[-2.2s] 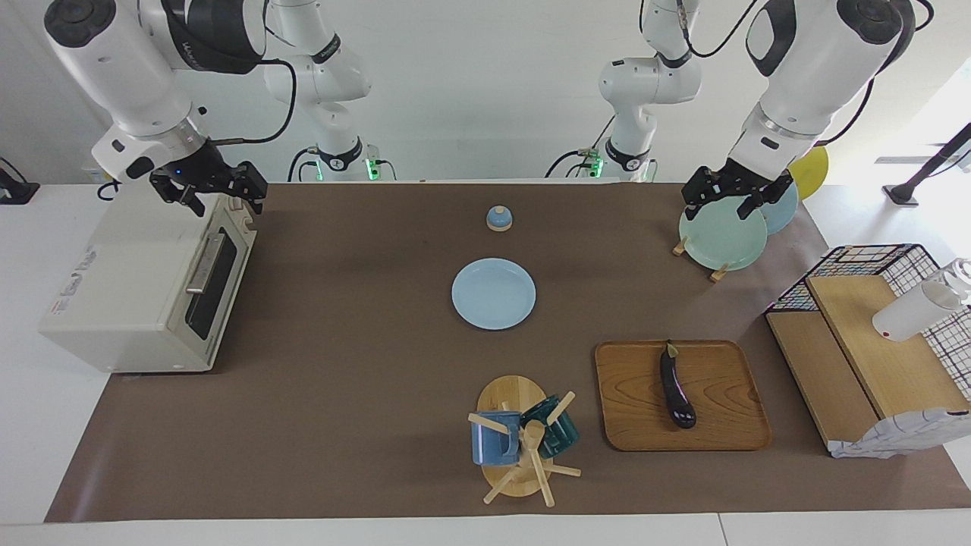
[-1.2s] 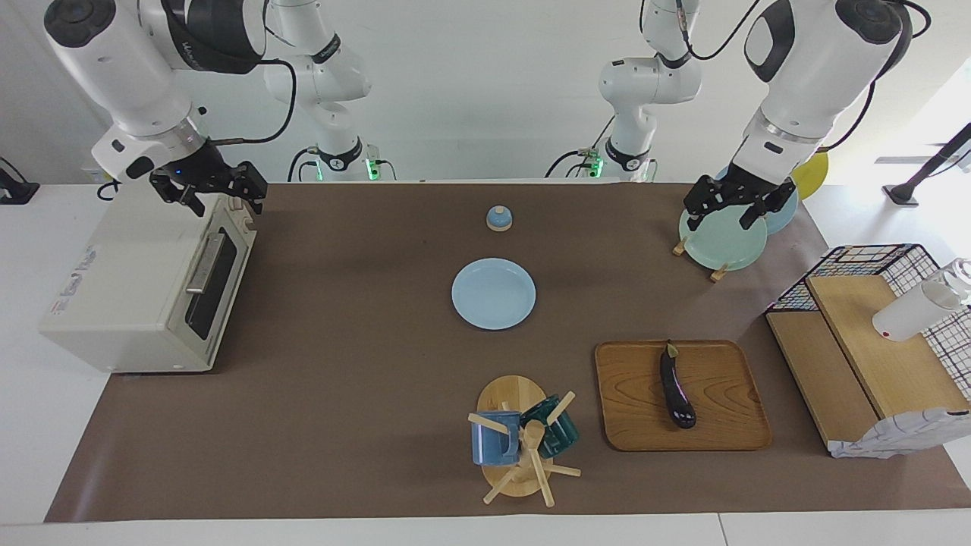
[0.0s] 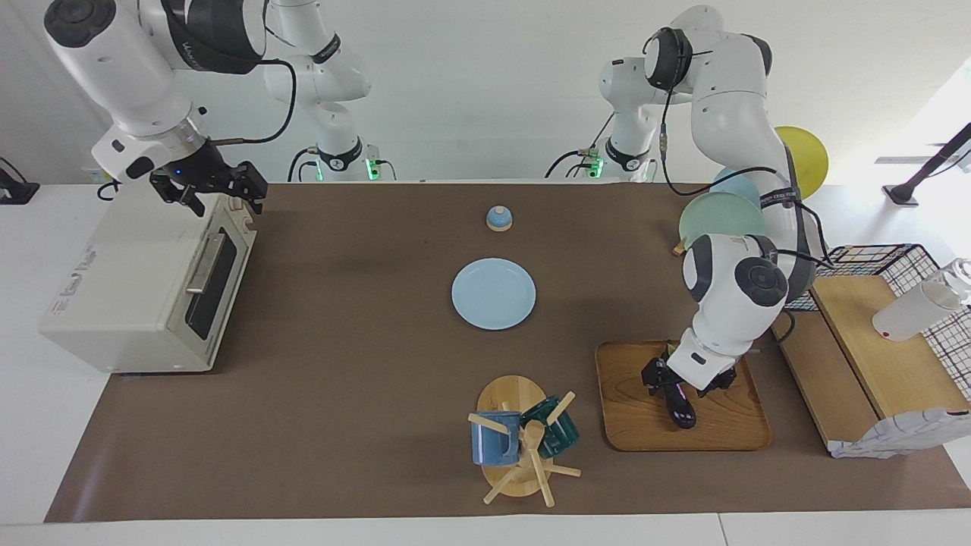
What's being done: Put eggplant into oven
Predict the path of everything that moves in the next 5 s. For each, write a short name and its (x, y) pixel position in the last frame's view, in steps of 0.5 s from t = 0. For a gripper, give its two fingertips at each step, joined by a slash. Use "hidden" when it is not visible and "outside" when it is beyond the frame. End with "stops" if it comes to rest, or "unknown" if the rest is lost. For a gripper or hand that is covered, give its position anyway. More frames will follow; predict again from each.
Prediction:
dark purple eggplant: (675, 388) (675, 388) (677, 376) (656, 329) (577, 277) (513, 274) (501, 289) stops
oven door with glass window: (215, 284) (215, 284) (215, 284) (215, 284) (215, 284) (216, 284) (220, 284) (243, 290) (255, 300) (261, 305) (264, 306)
robot's left gripper: (656, 394)/(701, 395) (654, 395)/(697, 396) (666, 394)/(683, 395) (654, 325)/(672, 324) (555, 276)/(573, 275) (501, 280)/(517, 281) (490, 297)/(506, 297) (485, 297)/(514, 298) (532, 292)/(574, 290) (653, 276)/(700, 274) (675, 221)/(723, 220)
robot's right gripper: (203, 212)/(256, 210) (183, 220)/(223, 220) (208, 246)/(209, 246) (219, 265)/(219, 265) (204, 267)/(205, 267) (204, 265)/(204, 265) (220, 267)/(221, 267) (280, 288)/(281, 288) (298, 300)/(299, 300) (308, 310)/(309, 310) (335, 310)/(335, 310)

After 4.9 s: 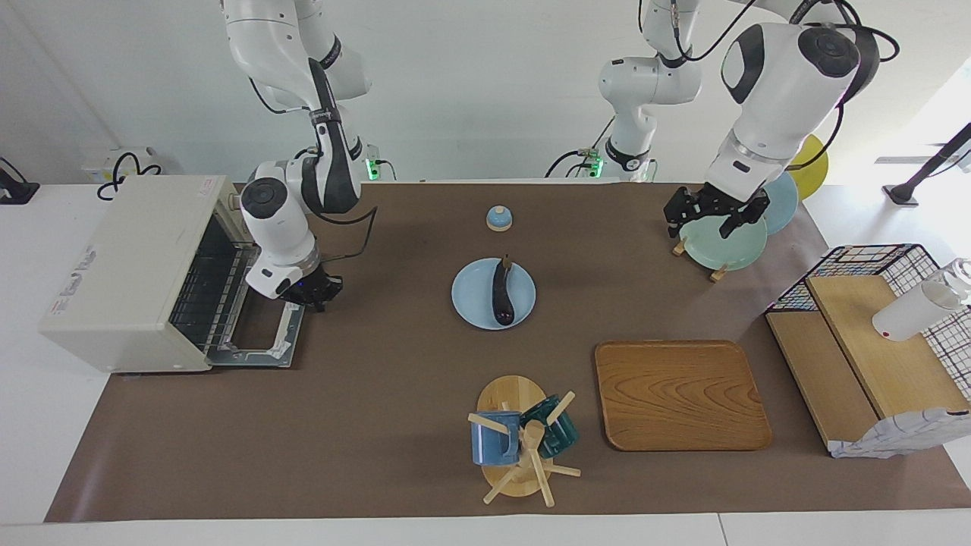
dark purple eggplant: (502, 293) (501, 293) (501, 293) (501, 293) (501, 293) (501, 293) (497, 292) (453, 290) (340, 290) (244, 285) (188, 294)
light blue plate: (493, 293) (493, 293) (493, 293) (493, 293) (493, 293) (493, 293) (490, 292) (450, 289) (341, 284) (250, 277) (205, 285)
robot's left gripper: (675, 235)/(723, 235) (675, 217)/(724, 217) (684, 210)/(735, 209) (683, 213)/(733, 212) (685, 212)/(736, 211) stops
robot's right gripper: (320, 310)/(321, 309) (363, 306)/(379, 304) (422, 283)/(463, 280) (498, 281)/(540, 283) (519, 287)/(544, 287) (521, 288)/(538, 288) (525, 291)/(532, 291) (506, 286)/(507, 286) (401, 291)/(402, 291) (294, 268)/(295, 268) (247, 276)/(248, 276)

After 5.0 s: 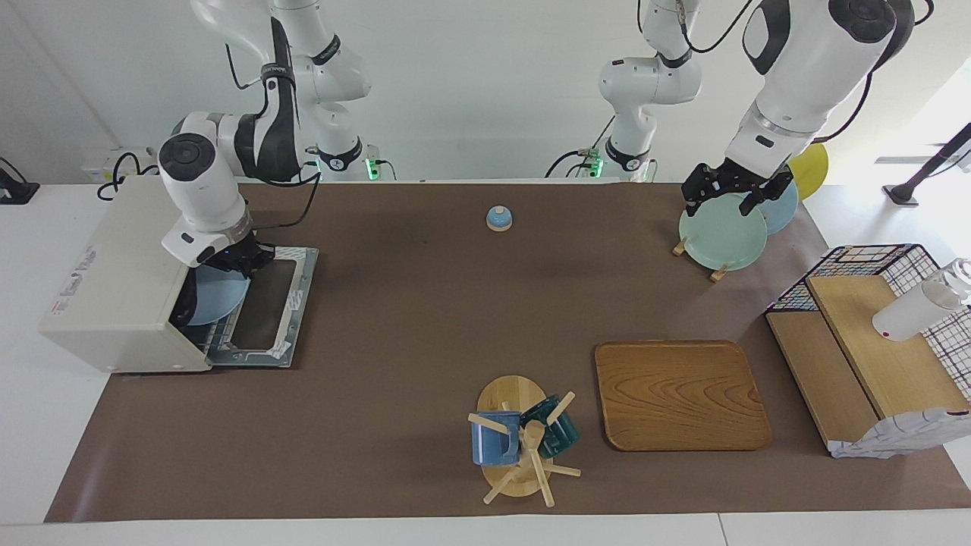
dark purple eggplant: (188, 294) (198, 289) (205, 285) (215, 285) (215, 285) (215, 285) (214, 285) (203, 285) (185, 288) hidden hidden
light blue plate: (205, 285) (205, 285) (212, 284) (220, 284) (220, 284) (220, 284) (218, 283) (208, 282) (189, 280) (177, 279) (177, 279)
oven door with glass window: (264, 306) (264, 306) (264, 306) (264, 306) (264, 306) (264, 306) (263, 305) (250, 297) (222, 285) stops
robot's right gripper: (248, 276)/(249, 276) (246, 277)/(248, 277) (249, 276)/(261, 275) (303, 284)/(304, 284) (315, 298)/(316, 298) (315, 300)/(316, 300) (312, 300)/(312, 300) (296, 289)/(296, 289) (228, 266)/(229, 266) (226, 244)/(226, 244) (232, 221)/(240, 220)

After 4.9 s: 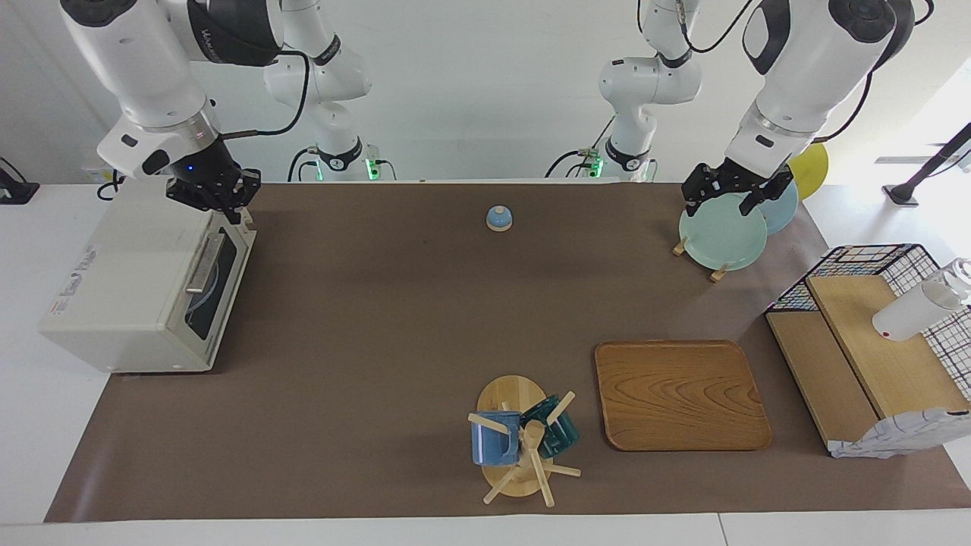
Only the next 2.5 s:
robot's right gripper: (234, 220)/(235, 220) (210, 221)/(249, 217) (194, 210)/(251, 206) (196, 204)/(252, 201) stops

